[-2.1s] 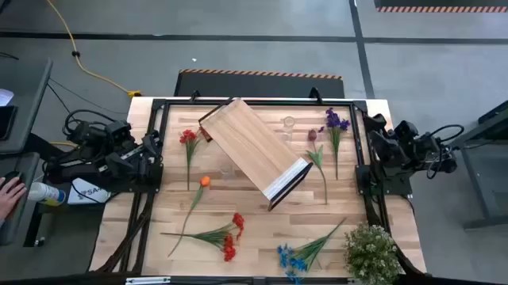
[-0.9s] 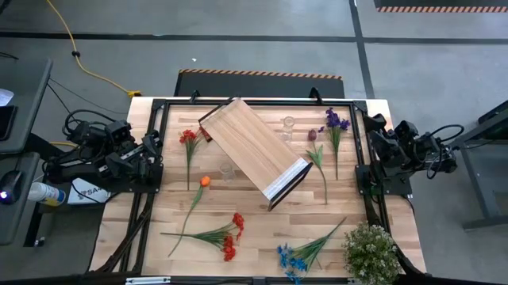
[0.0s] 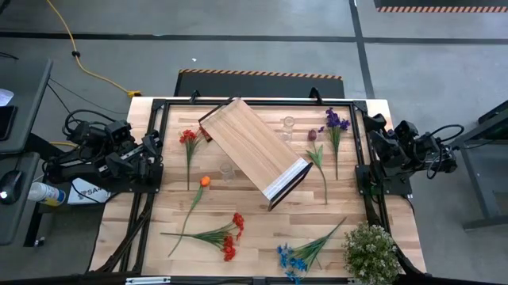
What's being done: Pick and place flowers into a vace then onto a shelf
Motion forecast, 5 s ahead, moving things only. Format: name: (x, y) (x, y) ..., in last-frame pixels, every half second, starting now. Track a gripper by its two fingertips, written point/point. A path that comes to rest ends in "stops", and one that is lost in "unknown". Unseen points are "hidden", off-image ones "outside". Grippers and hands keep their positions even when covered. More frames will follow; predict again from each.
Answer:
robot's left gripper: (158, 154)/(134, 167) (161, 145)/(138, 158) (182, 133)/(171, 144) (186, 136)/(189, 144) (182, 145)/(188, 151) stops
robot's right gripper: (369, 132)/(361, 117) (369, 132)/(361, 117) (379, 115)/(369, 107) (386, 99)/(376, 99) (386, 99)/(377, 99) (401, 110)/(392, 98) (381, 93)/(382, 77) (370, 76)/(379, 56) (364, 76)/(380, 61) (363, 92)/(379, 80) (342, 116)/(357, 102)

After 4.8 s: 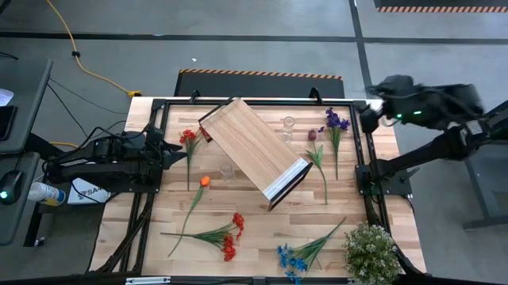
robot's right gripper: (349, 107)/(364, 94) (343, 130)/(357, 117) (346, 146)/(362, 138) (331, 154)/(346, 149) (329, 152)/(345, 153) (328, 147)/(344, 149) (328, 148)/(344, 150) (328, 147)/(344, 150) (329, 146)/(344, 150) (331, 151)/(346, 155) (331, 147)/(346, 153)

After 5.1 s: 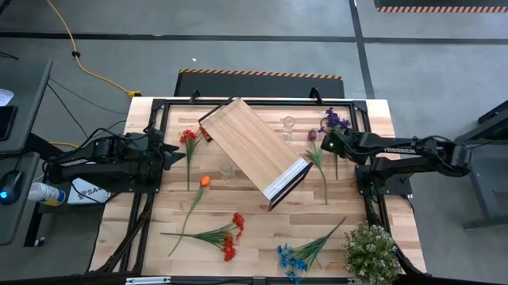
purple flower bunch: (335, 132) (335, 132) (335, 132) (336, 133) (336, 133) (335, 132) (334, 117) (332, 83) (333, 59) (335, 43) (339, 38)
robot's right gripper: (332, 146)/(346, 152) (332, 148)/(346, 153) (330, 147)/(344, 151) (332, 147)/(340, 150) (336, 147)/(336, 147) (334, 146)/(335, 147) (334, 130)/(335, 130) (329, 102)/(330, 102) (327, 83)/(328, 83) (326, 68)/(326, 68) (331, 66)/(332, 66)

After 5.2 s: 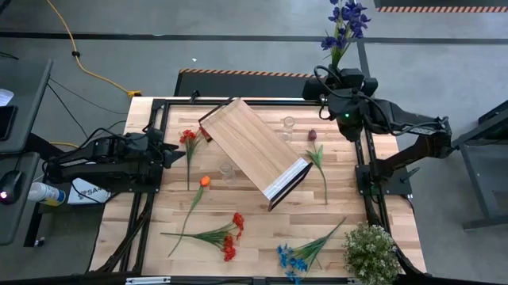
purple flower bunch: (341, 38) (340, 38) (322, 49) (308, 58) (306, 66) (304, 75) (307, 75) (307, 78) (306, 81) (302, 81) (297, 82)
robot's right gripper: (331, 66)/(332, 66) (330, 67)/(331, 67) (311, 74)/(312, 74) (309, 79)/(309, 78) (304, 89)/(304, 89) (300, 91)/(301, 91) (301, 89)/(302, 89) (303, 94)/(303, 94) (301, 95)/(301, 95) (297, 94)/(300, 94) (293, 96)/(295, 96)

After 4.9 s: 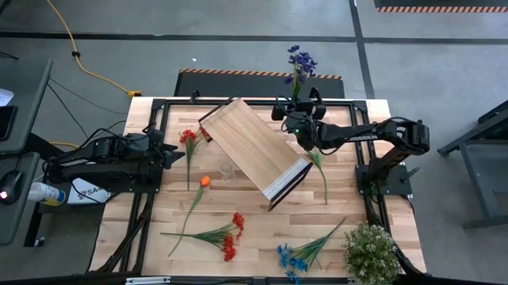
purple flower bunch: (297, 82) (295, 82) (294, 85) (290, 87) (289, 89) (288, 91) (287, 94) (286, 97) (285, 97) (285, 100) (284, 105)
robot's right gripper: (293, 96)/(295, 96) (291, 97)/(293, 97) (290, 100)/(293, 100) (287, 102)/(290, 102) (286, 104)/(290, 103) (285, 106)/(288, 105) (285, 107)/(288, 107) (283, 111)/(286, 110) (281, 112)/(285, 111) (278, 112)/(288, 111) (278, 115)/(287, 113)

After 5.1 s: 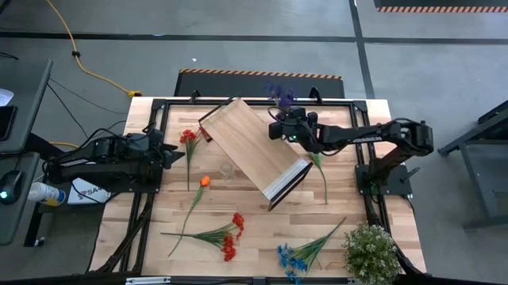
robot's right gripper: (278, 116)/(288, 114) (280, 121)/(290, 118) (281, 129)/(290, 124) (291, 139)/(298, 133) (293, 145)/(299, 137) (296, 144)/(302, 137) (309, 146)/(313, 138) (317, 170)/(318, 159) (330, 187)/(327, 176) (339, 196)/(333, 186) (338, 204)/(330, 195)

